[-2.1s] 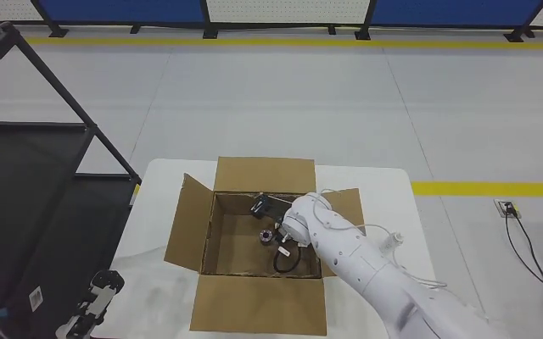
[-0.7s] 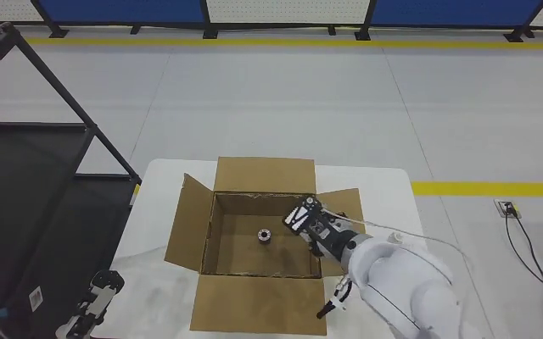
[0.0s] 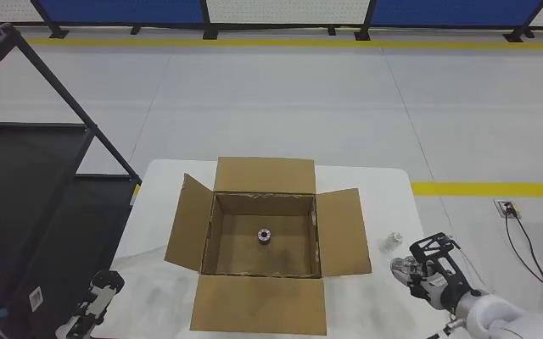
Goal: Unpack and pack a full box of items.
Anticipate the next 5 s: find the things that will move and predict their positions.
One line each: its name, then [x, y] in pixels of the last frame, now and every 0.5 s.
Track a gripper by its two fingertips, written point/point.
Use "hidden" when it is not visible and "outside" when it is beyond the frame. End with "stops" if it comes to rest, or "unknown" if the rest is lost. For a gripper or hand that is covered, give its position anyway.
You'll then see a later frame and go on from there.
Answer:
large metal cylinder: [403, 268] [394, 264] [392, 264] [391, 265] [391, 265] [393, 266] hidden hidden hidden hidden [393, 266]
robot's right gripper: [395, 272]/[416, 263] [386, 265]/[404, 261] [384, 265]/[402, 262] [384, 267]/[402, 264] [377, 269]/[409, 263] [381, 262]/[428, 253] [352, 254]/[406, 218] [270, 246]/[299, 198] [253, 247]/[278, 208] [251, 253]/[277, 217] [254, 249]/[270, 228]

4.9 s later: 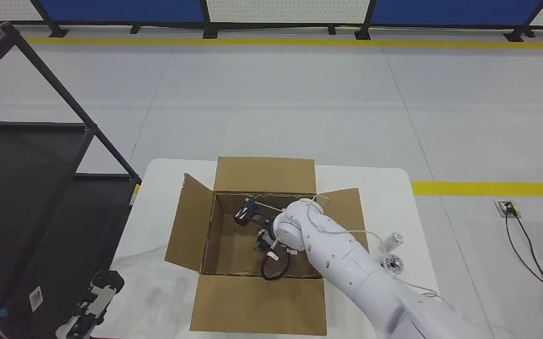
open cardboard box: [263, 236] [263, 236] [263, 236] [263, 236] [263, 236] [263, 236] [258, 234] [247, 231] [239, 229] stops
small metal cylinder: [265, 236] [252, 230] [244, 225] hidden [367, 252] [379, 260] [370, 252] [358, 250] [357, 252] [362, 255] [365, 255]
robot's right gripper: [252, 252]/[272, 225] [247, 233]/[252, 226] [240, 233]/[245, 225] [309, 227]/[317, 219] [371, 258]/[381, 252] [379, 265]/[388, 260] [366, 254]/[375, 249] [350, 252]/[358, 247] [358, 254]/[367, 249] [360, 258]/[368, 254] [360, 252]/[368, 248]

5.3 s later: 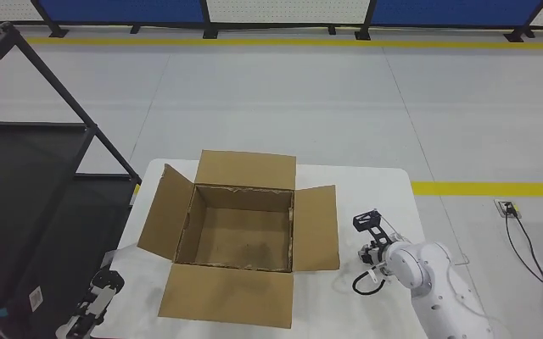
robot's left gripper: [113, 273]/[110, 291] [113, 273]/[110, 291] [113, 273]/[110, 291] [113, 273]/[110, 291] [109, 268]/[113, 274] [160, 253]/[170, 265] [172, 256]/[183, 271] [139, 260]/[146, 281] [115, 265]/[117, 296] [112, 267]/[112, 302] [112, 267]/[112, 302]
robot's right gripper: [361, 253]/[369, 250] [357, 256]/[376, 249] [351, 249]/[379, 238] [336, 251]/[377, 218] [294, 266]/[325, 206] [299, 273]/[335, 213] [308, 279]/[344, 222] [310, 281]/[345, 227] [348, 285]/[379, 236] [346, 277]/[375, 240] [350, 271]/[380, 242]

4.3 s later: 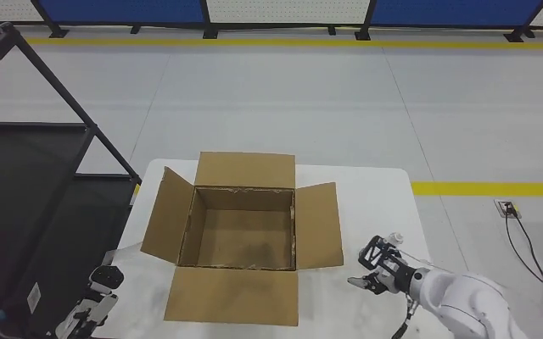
small metal cylinder: hidden hidden hidden [363, 248] hidden hidden hidden hidden hidden [238, 233] [240, 236]
robot's right gripper: [348, 285]/[376, 242] [350, 273]/[379, 241] [351, 266]/[376, 244] [360, 247]/[366, 242] [358, 213]/[367, 205] [261, 215]/[264, 204] [229, 225]/[232, 216] [221, 225]/[224, 217] [225, 224]/[229, 216] [232, 238]/[236, 230] [226, 251]/[245, 216]

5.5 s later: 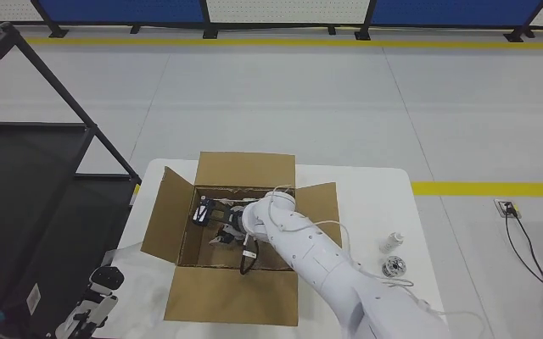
large metal cylinder: [393, 266] [393, 266] [393, 266] [393, 266] [393, 266] [395, 265] [405, 259] [396, 241] [342, 224] [265, 214] [255, 223]
robot's right gripper: [211, 247]/[227, 202] [197, 238]/[214, 190] [214, 249]/[241, 195] [325, 260]/[383, 230] [393, 280]/[441, 277] [380, 266]/[419, 263] [386, 261]/[403, 260] [411, 239]/[435, 238] [292, 217]/[310, 199] [242, 217]/[253, 200] [249, 232]/[259, 217]

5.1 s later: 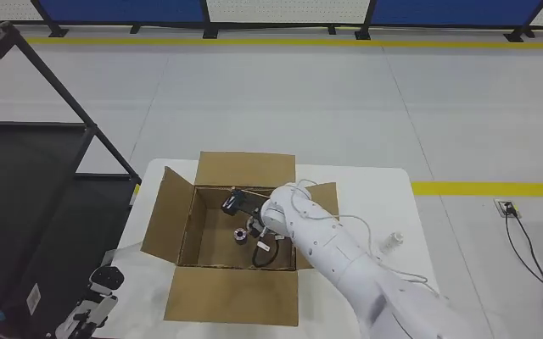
large metal cylinder: [256, 225] [256, 232] [255, 241] [254, 248] stops
white cylindrical part: [391, 242] [391, 242] [391, 242] [391, 242] [391, 242] [391, 242] [391, 242] [387, 228] [360, 206] hidden hidden
robot's right gripper: [249, 233]/[259, 218] [244, 238]/[264, 208] [229, 229]/[250, 195] [219, 222]/[244, 181] [279, 235]/[321, 193] [374, 247]/[430, 245] [378, 242]/[419, 244] [385, 224]/[395, 224] [333, 191]/[345, 186] [245, 193]/[252, 184] [218, 219]/[223, 209]

